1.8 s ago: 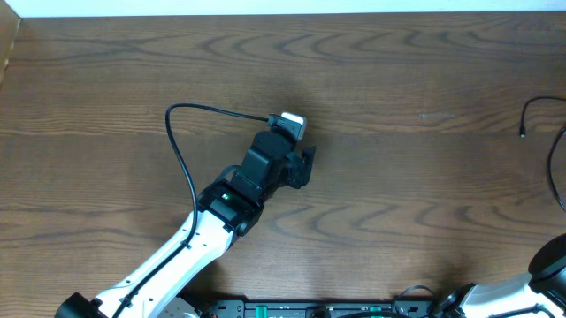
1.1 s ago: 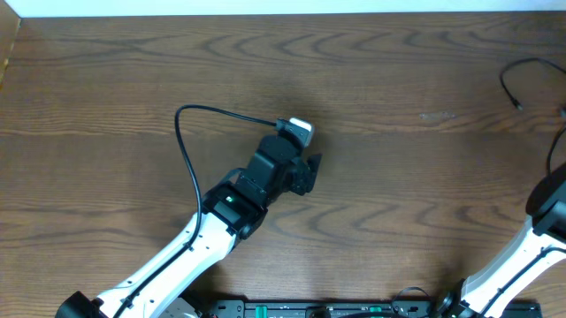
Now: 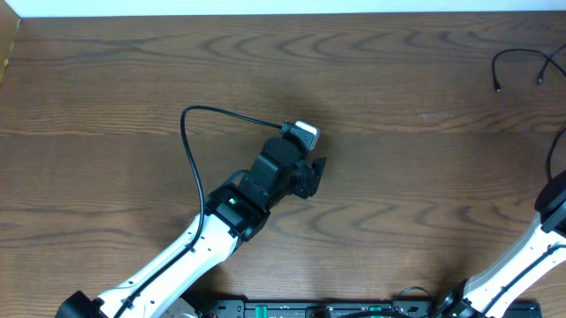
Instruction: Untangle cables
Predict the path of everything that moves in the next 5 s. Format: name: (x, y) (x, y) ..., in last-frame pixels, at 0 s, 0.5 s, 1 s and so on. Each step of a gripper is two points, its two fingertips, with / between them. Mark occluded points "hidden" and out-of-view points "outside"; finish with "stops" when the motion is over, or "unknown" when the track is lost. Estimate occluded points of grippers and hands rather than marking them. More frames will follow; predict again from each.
black USB cable: (539, 65) (532, 75) (526, 69) (525, 69) (525, 69) (526, 69) (531, 64) stops
left gripper: (288, 140)/(325, 158) (288, 141)/(325, 160) (287, 144)/(324, 163) (287, 146)/(323, 165) (286, 148)/(321, 168) (286, 149)/(320, 169) (286, 150)/(320, 170) (286, 150)/(320, 170) (286, 150)/(320, 170) (281, 148)/(318, 165) (236, 150)/(279, 160)
right gripper: outside outside (512, 37)/(548, 55) (482, 47)/(520, 62) (441, 61)/(481, 73) (453, 70)/(491, 80) (488, 80)/(524, 91) (530, 87)/(563, 103) (536, 85)/(564, 104) outside outside

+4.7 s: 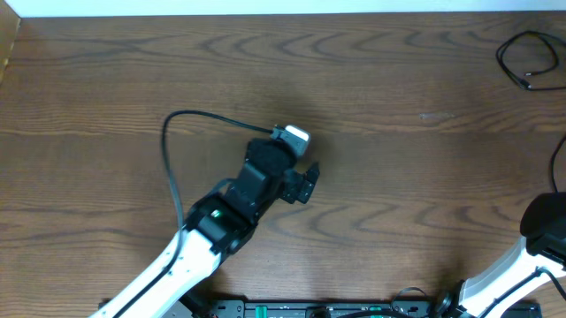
left gripper: (277, 146)/(317, 163) (215, 152)/(260, 159) (198, 165)/(244, 168) (187, 168)/(235, 170) (177, 162)/(226, 163) (169, 173)/(218, 173) (164, 185)/(212, 185) (165, 183)/(213, 185) (160, 184)/(209, 184) (164, 184)/(213, 184) (167, 185)/(216, 185)
right gripper: outside (501, 44)/(544, 55) (469, 49)/(515, 56) (435, 75)/(487, 81) (430, 142)/(483, 149) (445, 160)/(495, 170) (458, 163)/(506, 175) (456, 163)/(504, 174) (452, 163)/(500, 171) (446, 163)/(494, 168) (446, 163)/(494, 168)

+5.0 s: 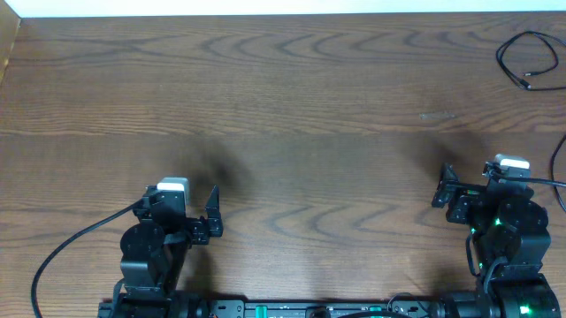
left gripper: (167, 185)/(216, 185) (170, 189)/(218, 191) (172, 209)/(219, 211) (174, 223)/(219, 224) (164, 208)/(213, 208) (165, 197)/(214, 197) (167, 185)/(216, 185) (163, 178)/(212, 178) stops
right gripper: (446, 163)/(494, 168) (440, 176)/(488, 181) stops

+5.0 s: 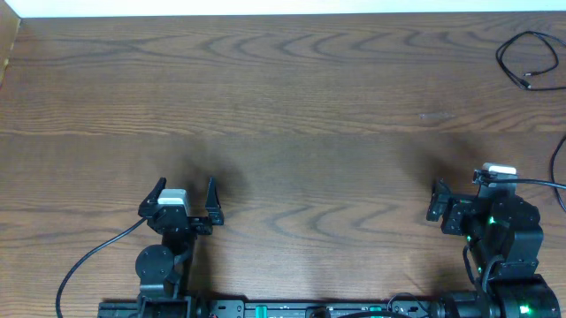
right gripper: (438, 179)/(486, 185) (439, 182)/(489, 186) (436, 186)/(488, 189) (430, 181)/(482, 182) (425, 174)/(479, 172) (422, 177)/(477, 173) stops

